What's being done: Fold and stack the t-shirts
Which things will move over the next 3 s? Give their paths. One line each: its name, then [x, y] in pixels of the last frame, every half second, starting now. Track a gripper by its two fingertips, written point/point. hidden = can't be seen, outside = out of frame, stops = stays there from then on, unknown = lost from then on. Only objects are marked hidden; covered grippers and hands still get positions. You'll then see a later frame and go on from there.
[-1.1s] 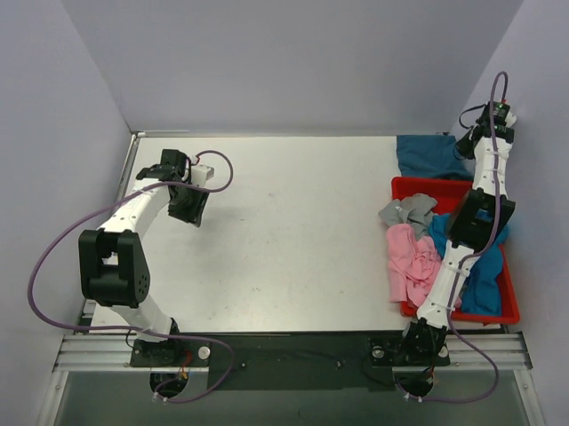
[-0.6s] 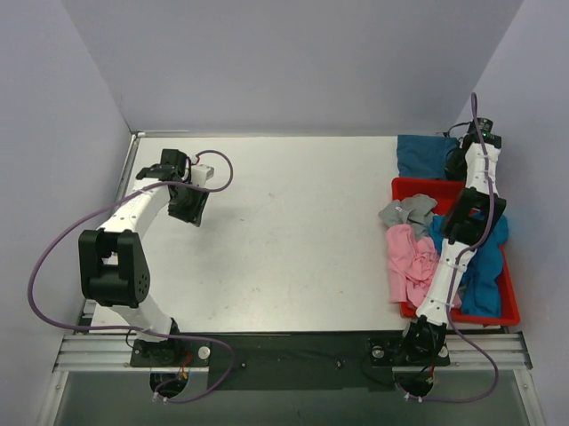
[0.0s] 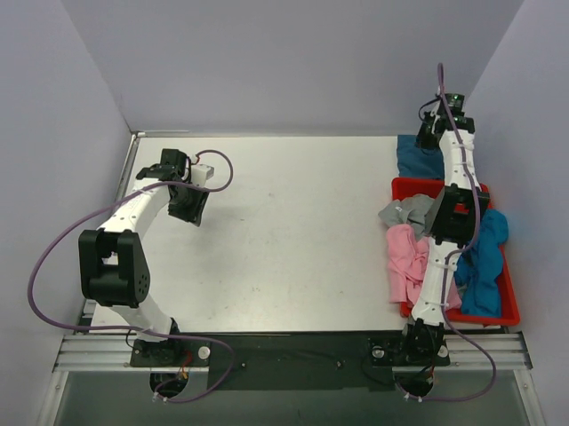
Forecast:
red plastic bin: [454, 249] [454, 249] [454, 250] [457, 262] stops
robot's left gripper: [189, 220]/[200, 224] [189, 220]/[200, 224] [190, 220]/[200, 223] [188, 219]/[198, 223] [188, 217]/[199, 221] [191, 237]/[204, 241] [187, 240]/[202, 243]
robot's right gripper: [416, 145]/[419, 146] [409, 176]/[412, 177] [405, 151]/[407, 152] [393, 190]/[396, 191] [385, 177]/[402, 178] [347, 219]/[375, 215] [357, 237]/[386, 232]

